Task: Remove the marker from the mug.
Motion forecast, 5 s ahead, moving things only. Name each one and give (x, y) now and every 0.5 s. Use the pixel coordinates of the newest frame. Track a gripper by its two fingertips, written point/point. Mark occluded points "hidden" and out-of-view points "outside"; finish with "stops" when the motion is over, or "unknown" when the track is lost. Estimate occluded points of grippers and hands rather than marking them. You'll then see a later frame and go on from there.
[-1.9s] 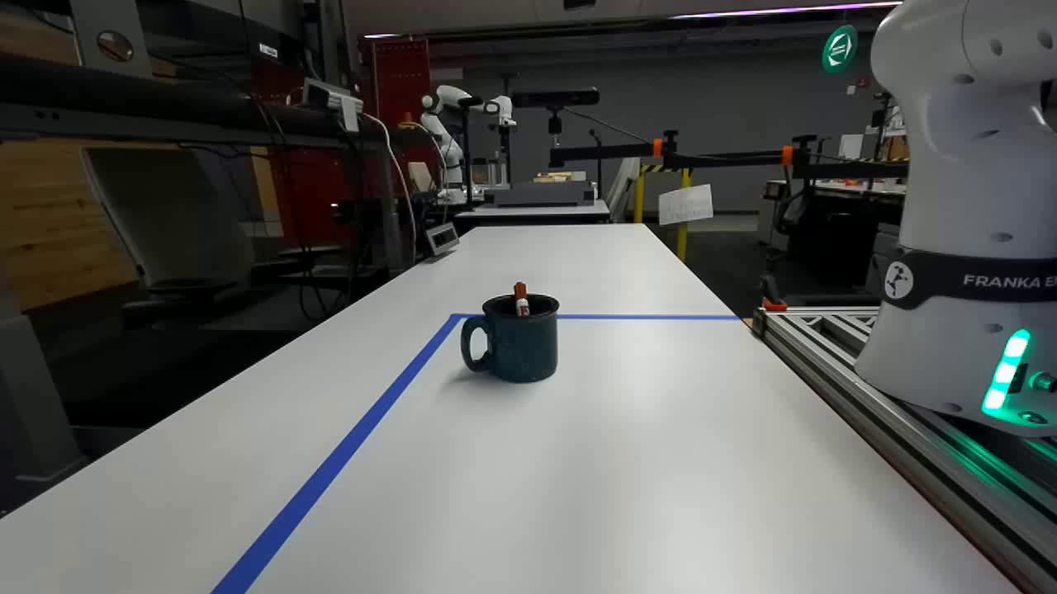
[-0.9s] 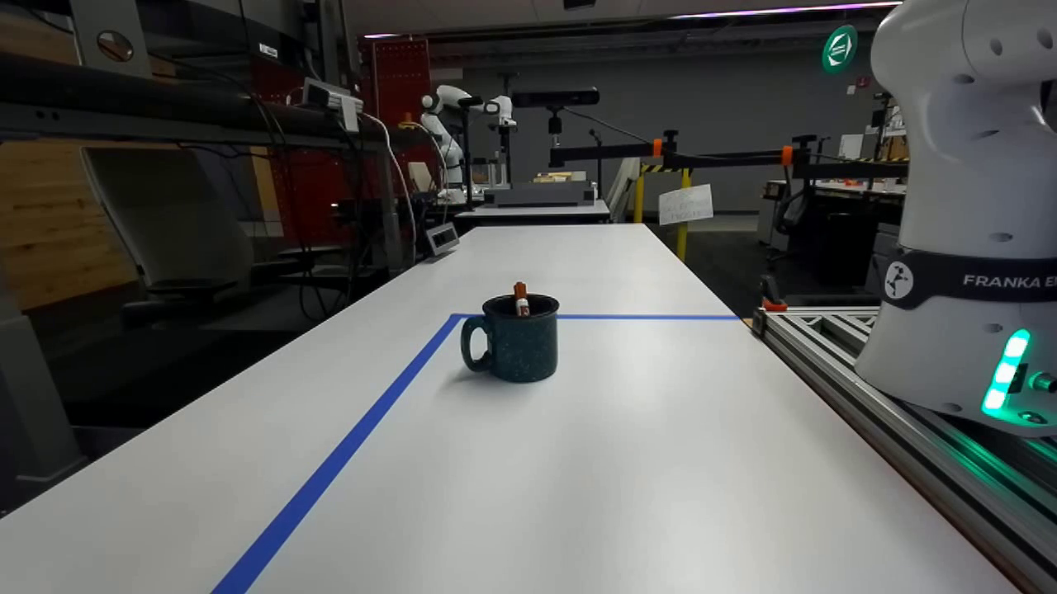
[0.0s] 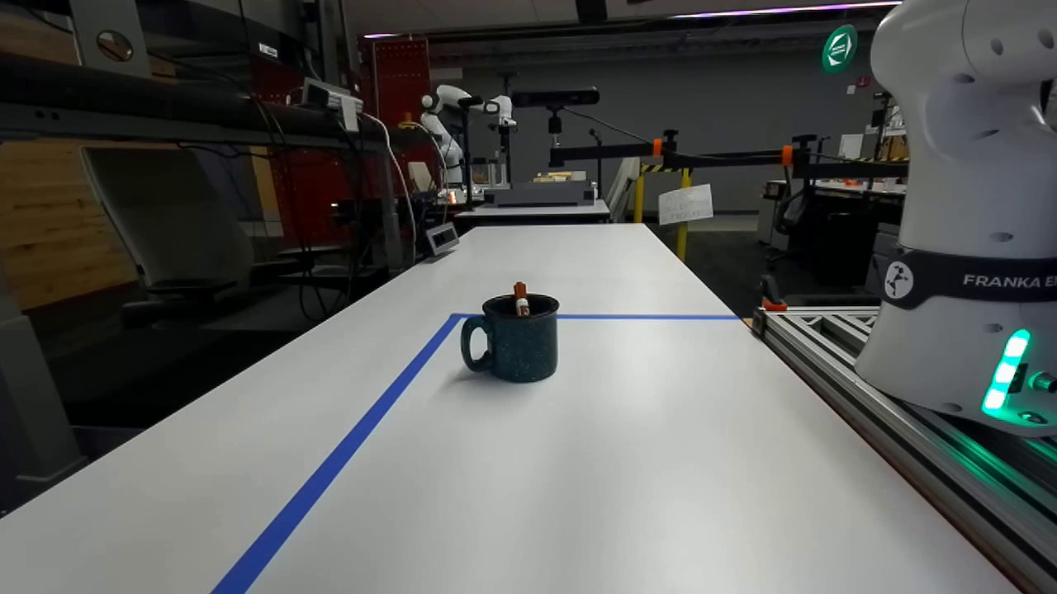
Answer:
gripper: (594, 26)/(643, 10) (600, 36)/(651, 29) (551, 60)/(604, 80) (520, 121)/(575, 148) (509, 136)/(569, 162) (508, 193)/(577, 210) (524, 218)/(592, 226) (507, 229)/(574, 238) (490, 258)/(556, 267) (498, 275)/(538, 280) (503, 292)/(535, 295)

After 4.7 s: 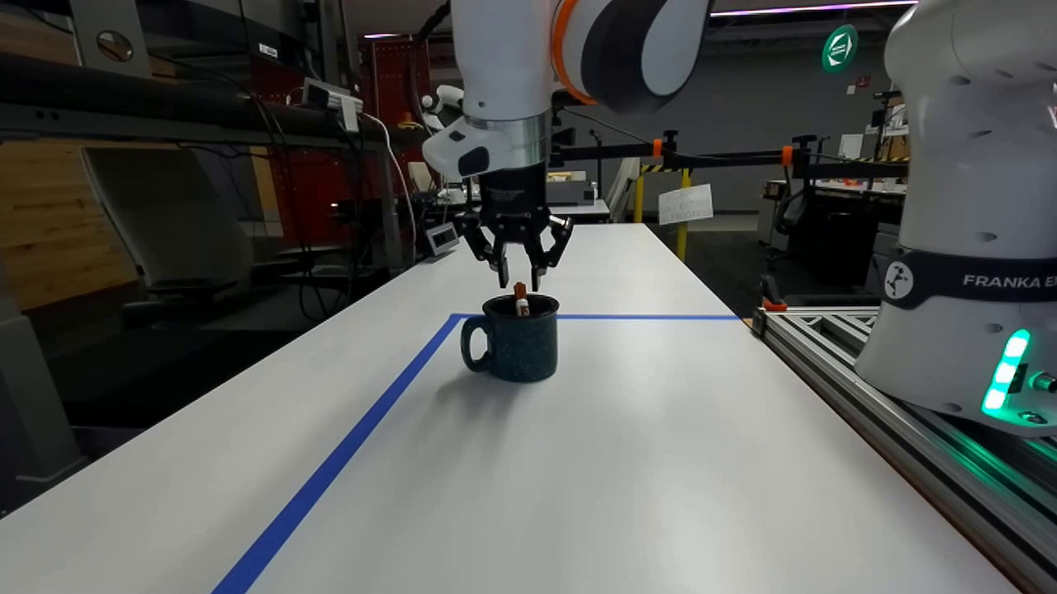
marker with orange cap: (524, 327) (524, 327) (524, 327) (514, 313) (505, 299) (481, 255) (469, 279) (491, 349) (520, 402) (520, 423) (528, 434)
gripper: (504, 283)/(534, 286) (500, 295)/(535, 297) (506, 305)/(531, 306) (512, 313)/(537, 314) (502, 288)/(515, 289) (476, 232)/(490, 233) (459, 253)/(477, 253) (479, 346)/(499, 344) (507, 390)/(526, 387) (509, 420)/(527, 416) (480, 406)/(535, 397)

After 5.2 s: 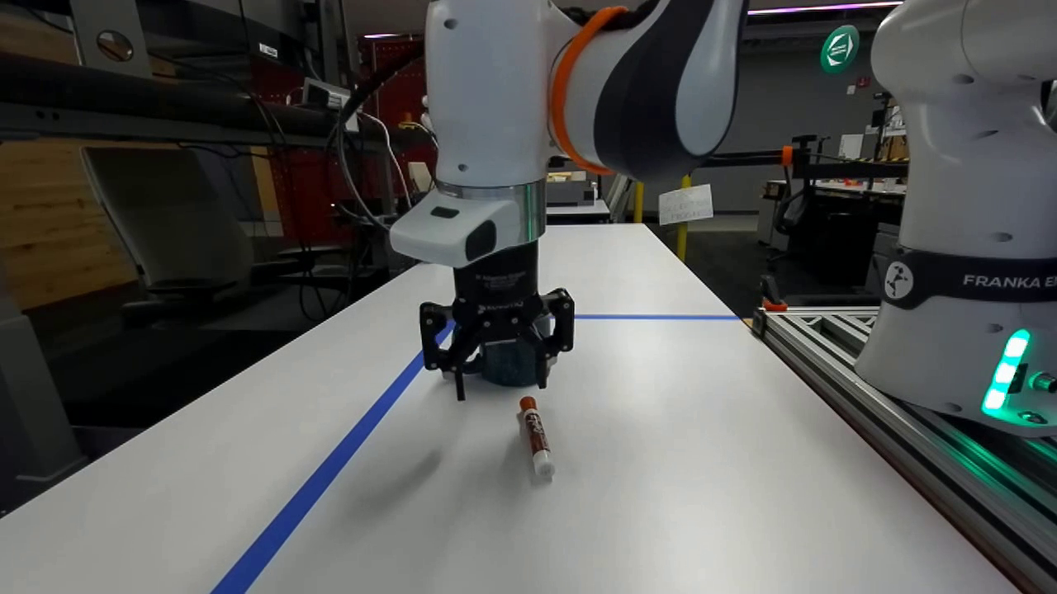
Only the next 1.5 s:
gripper: (464, 394)/(535, 383) (457, 316)/(540, 316) (497, 243)/(572, 243) (517, 223)/(584, 224)

